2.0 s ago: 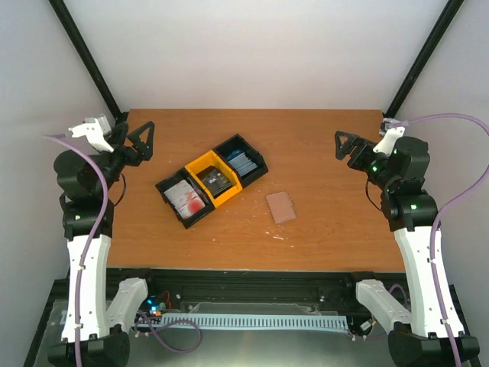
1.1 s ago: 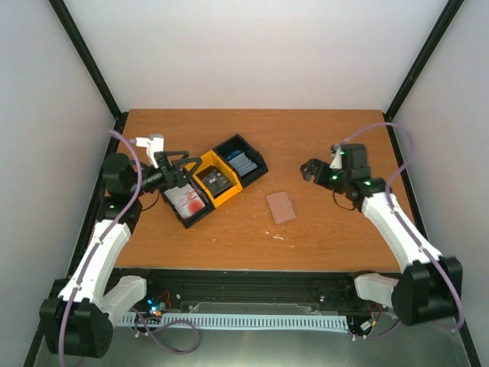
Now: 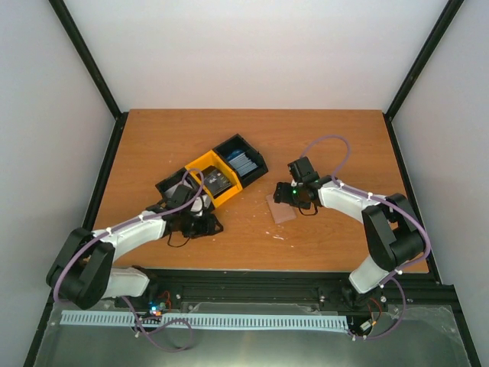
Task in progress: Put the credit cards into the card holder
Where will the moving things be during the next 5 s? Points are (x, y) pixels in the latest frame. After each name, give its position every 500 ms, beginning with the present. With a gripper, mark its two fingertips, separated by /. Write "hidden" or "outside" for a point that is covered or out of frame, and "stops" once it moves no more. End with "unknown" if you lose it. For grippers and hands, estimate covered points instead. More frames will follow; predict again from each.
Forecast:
black and yellow three-bin tray: (212, 181) (210, 177) (208, 171) stops
pink card holder: (281, 207) (281, 207) (281, 206) (280, 208) (270, 208) (264, 207) (257, 205) (252, 202) (253, 196) (254, 196) (255, 204)
black credit card: (216, 182) (213, 179) (209, 173) stops
robot's left gripper: (211, 231)/(223, 229) (197, 220)/(209, 216) (193, 204)/(204, 200) (204, 197)/(217, 193) (234, 202)/(242, 202) (249, 207)/(252, 207) (248, 207)/(250, 207) (241, 203)/(245, 203) (229, 186)/(241, 192) (235, 194)/(248, 216) (250, 203)/(259, 226)
robot's right gripper: (274, 196)/(293, 201) (272, 198)/(291, 202) (272, 200)/(292, 203) (271, 201)/(293, 204) (265, 204)/(281, 208) (264, 205)/(275, 208) (258, 202)/(265, 206) (256, 204)/(258, 205) (262, 196)/(262, 197) (264, 197)/(264, 198) (265, 203)/(265, 203)

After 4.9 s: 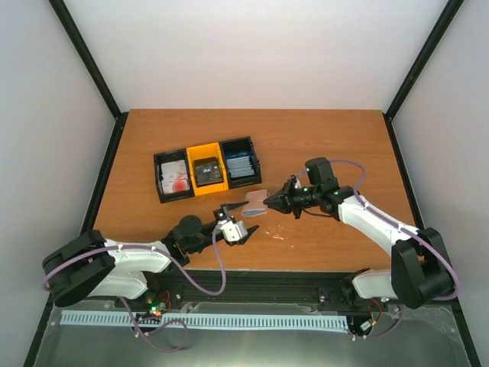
pink card holder: (255, 203) (257, 211) (260, 210) (252, 197) (246, 196) (243, 195) (241, 191) (239, 187) (237, 190) (235, 205) (235, 212)
robot's left gripper: (249, 202)/(259, 226) (254, 210)/(258, 222) (258, 208)/(259, 211) (247, 188)/(248, 190) (240, 186)/(241, 193) (221, 175)/(230, 191) (227, 181)/(233, 185) (230, 185)/(234, 186) (233, 188)/(234, 188) (229, 204)/(230, 203) (231, 210)/(233, 209)
robot's right gripper: (265, 202)/(265, 203) (267, 210)/(267, 210) (263, 196)/(275, 212) (261, 194)/(272, 187) (249, 201)/(250, 199) (246, 187)/(246, 186) (243, 186)/(244, 186) (242, 189)/(242, 189) (238, 186)/(244, 187) (248, 205)/(258, 206) (235, 211)/(244, 212)

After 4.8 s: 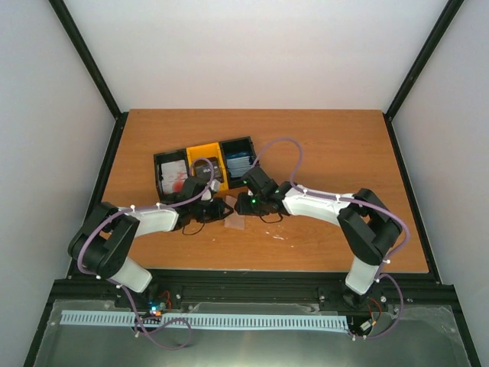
pink card holder: (235, 213) (235, 212) (235, 211) (236, 208) (237, 206) (238, 201) (238, 205) (241, 213) (241, 212) stops
robot's left gripper: (231, 211)/(233, 211) (231, 210)/(233, 209) (231, 209)/(233, 209) (231, 209)/(233, 208) (234, 202)/(236, 202) (234, 199)/(235, 199) (231, 200)/(236, 199) (216, 210)/(234, 205) (224, 206)/(239, 205) (229, 207)/(240, 207) (229, 209)/(241, 208)
robot's right gripper: (235, 208)/(245, 208) (235, 213)/(244, 213) (241, 210)/(242, 210) (252, 209)/(253, 209) (250, 205)/(268, 205) (251, 203)/(257, 204) (250, 202)/(251, 202) (254, 211)/(254, 211) (251, 209)/(251, 209) stops

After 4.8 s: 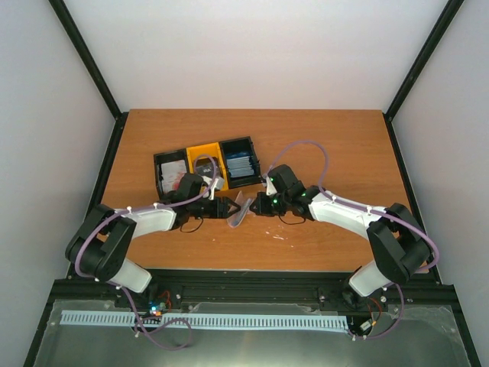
robot's left gripper: (230, 208)/(240, 208) (230, 210)/(240, 209) (228, 206)/(238, 206) (231, 211)/(236, 211) (226, 209)/(232, 209) (213, 208)/(221, 207) (200, 210)/(212, 207) (209, 212)/(219, 208) (212, 215)/(222, 211) (208, 205)/(218, 202) (187, 188)/(198, 182)
robot's right gripper: (251, 208)/(251, 208) (250, 207)/(250, 207) (257, 208)/(258, 208) (259, 208)/(259, 208) (260, 202)/(272, 202) (236, 204)/(243, 205) (221, 207)/(228, 207) (224, 213)/(231, 213) (229, 218)/(236, 217) (236, 206)/(248, 204) (229, 217)/(245, 213)

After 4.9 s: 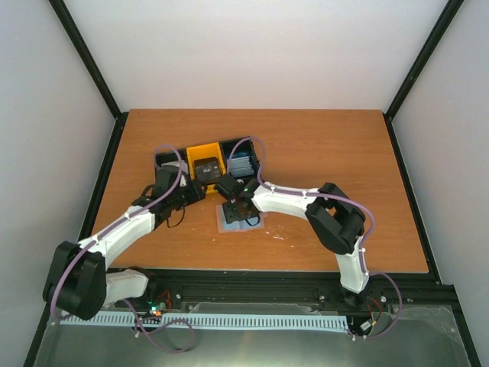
robot's left gripper: (194, 191)/(205, 186) (183, 181)/(195, 175) (196, 155)/(213, 157) (205, 145)/(215, 151) (202, 155)/(209, 159) (205, 157)/(214, 165) (204, 162)/(213, 171) (204, 164)/(211, 171) (205, 162)/(209, 167) (203, 164)/(212, 173) (203, 164)/(215, 176)
robot's right gripper: (229, 216)/(245, 212) (229, 215)/(245, 210) (225, 177)/(242, 174) (245, 182)/(262, 180) (247, 185)/(264, 184) (245, 191)/(262, 191) stops

